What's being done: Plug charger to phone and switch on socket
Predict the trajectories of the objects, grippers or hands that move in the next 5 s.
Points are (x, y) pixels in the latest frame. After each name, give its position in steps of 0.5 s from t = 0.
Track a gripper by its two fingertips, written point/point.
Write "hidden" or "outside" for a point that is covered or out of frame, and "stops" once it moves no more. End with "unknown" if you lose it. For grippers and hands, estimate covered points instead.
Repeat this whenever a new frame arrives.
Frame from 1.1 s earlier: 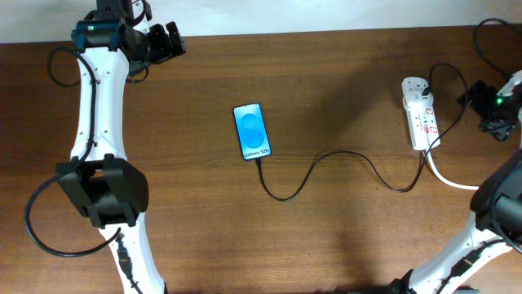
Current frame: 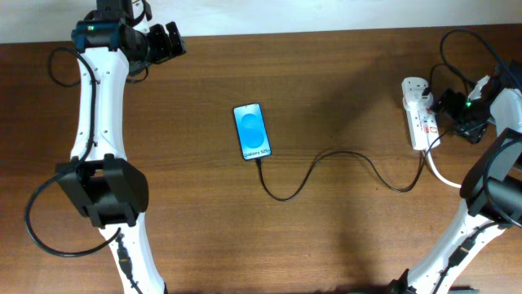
robot's right gripper: (432, 106)/(459, 126) (438, 112)/(463, 136) (503, 103)/outside (430, 79)/(478, 91) (413, 88)/(466, 92) (413, 88)/(466, 92) (414, 88)/(468, 90) (404, 111)/(461, 98) (375, 169)/(425, 159) (361, 182)/(405, 171) (361, 182)/(405, 171)

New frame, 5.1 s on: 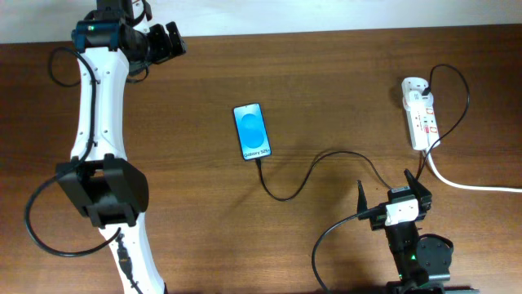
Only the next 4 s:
robot's left gripper: (150, 63)/(184, 48) (149, 84)/(184, 68) (140, 136)/(180, 131) (139, 170)/(184, 176) (141, 184)/(185, 189) stops

